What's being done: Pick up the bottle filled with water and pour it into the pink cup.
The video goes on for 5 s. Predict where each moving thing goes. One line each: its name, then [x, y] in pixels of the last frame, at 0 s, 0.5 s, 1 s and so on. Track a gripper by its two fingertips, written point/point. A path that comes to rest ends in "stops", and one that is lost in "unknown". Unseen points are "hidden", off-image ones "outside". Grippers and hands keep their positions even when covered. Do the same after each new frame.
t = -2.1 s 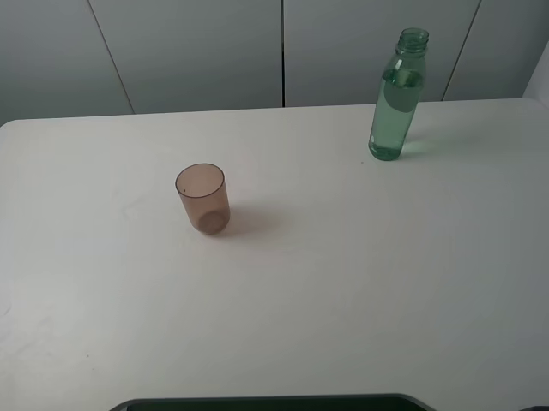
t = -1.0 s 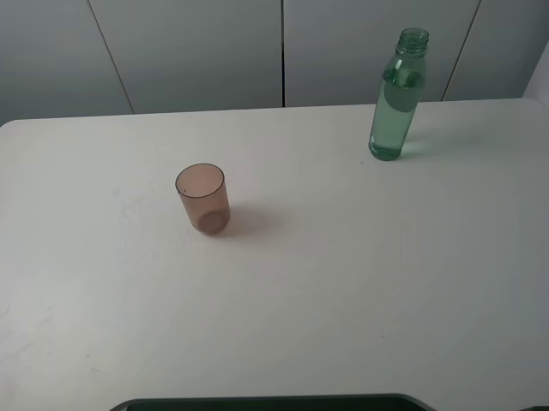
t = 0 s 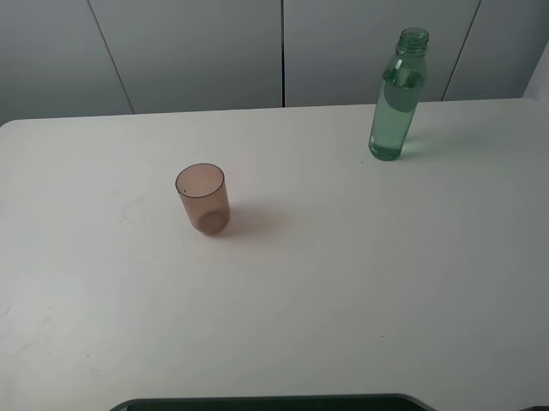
black robot gripper: outside outside outside outside outside [411, 76]/[483, 72] [395, 89]/[465, 84] [380, 101]/[447, 95] [372, 101]/[437, 96] [365, 100]/[427, 97] [367, 100]/[418, 98]

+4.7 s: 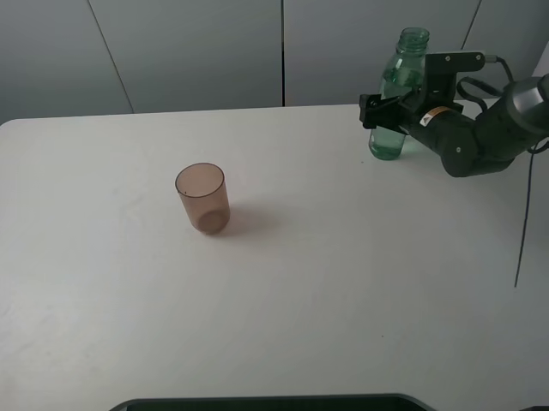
green translucent bottle: [399, 96] [399, 94] [398, 95] [397, 95] [404, 78] [398, 55] [366, 57] [326, 90] [312, 127] [301, 151] [286, 151]
black robot gripper: [362, 99]/[423, 97] [371, 100]/[414, 98] [372, 101]/[411, 99] [372, 102]/[411, 100] [377, 86]/[418, 83] [370, 68]/[415, 59] [339, 77]/[389, 60] [305, 115]/[348, 88] [298, 149]/[331, 114] [293, 172]/[317, 131] [285, 174]/[300, 130]

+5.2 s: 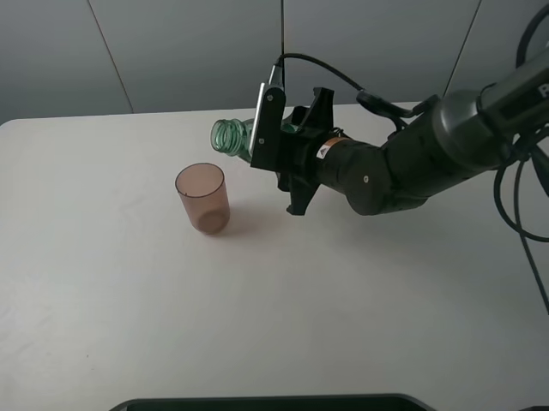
green translucent bottle: [279, 146] [273, 150] [267, 154] [267, 144] [271, 141] [282, 142] [288, 139] [291, 137] [291, 135] [286, 136] [283, 136]
black robot gripper: [280, 170]/[292, 125] [276, 174]/[282, 127] [273, 177]/[273, 129] [272, 168]/[271, 118] [276, 165]/[273, 114] [286, 166]/[281, 115] [293, 163]/[283, 112] [295, 161]/[286, 110] [295, 159]/[286, 108] [290, 161]/[280, 110] [288, 161]/[279, 109]

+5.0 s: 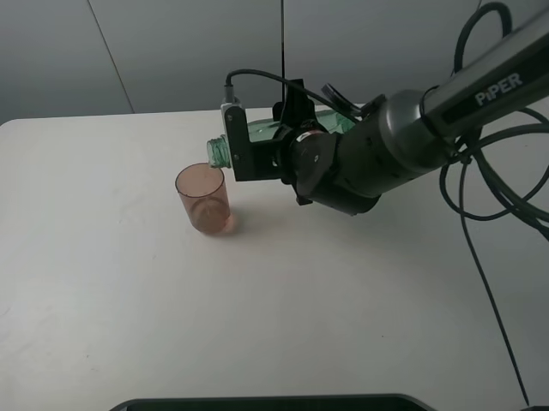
green translucent bottle: [283, 136] [282, 132] [281, 132] [278, 131] [275, 130] [274, 130] [272, 130] [271, 130] [270, 128] stops
black robot gripper: [288, 161]/[279, 110] [287, 157]/[279, 104] [287, 156]/[277, 103] [285, 155]/[274, 102] [283, 155]/[270, 102] [282, 154]/[268, 101] [281, 154]/[266, 101] [281, 154]/[265, 101] [280, 152]/[264, 99] stops

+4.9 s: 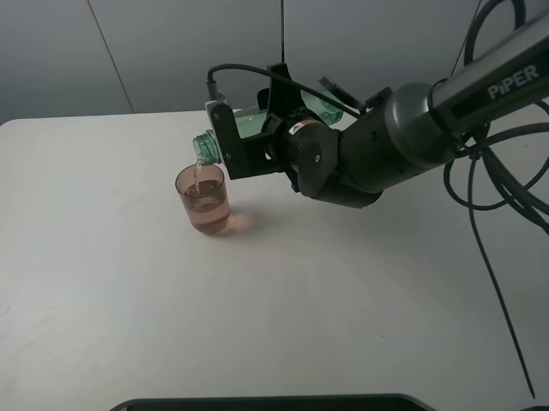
green translucent bottle: [269, 125] [271, 123] [287, 70] [317, 21] [362, 9] [433, 22] [459, 43] [467, 63] [464, 82] [461, 91] [461, 92]
black robot gripper: [280, 150]/[263, 97] [275, 148]/[273, 92] [281, 106]/[304, 49] [293, 66]/[341, 14] [329, 16]/[387, 2] [408, 22]/[455, 22] [433, 48]/[476, 47] [436, 69]/[483, 68] [425, 88]/[481, 85] [426, 78]/[489, 74] [455, 28]/[515, 25]

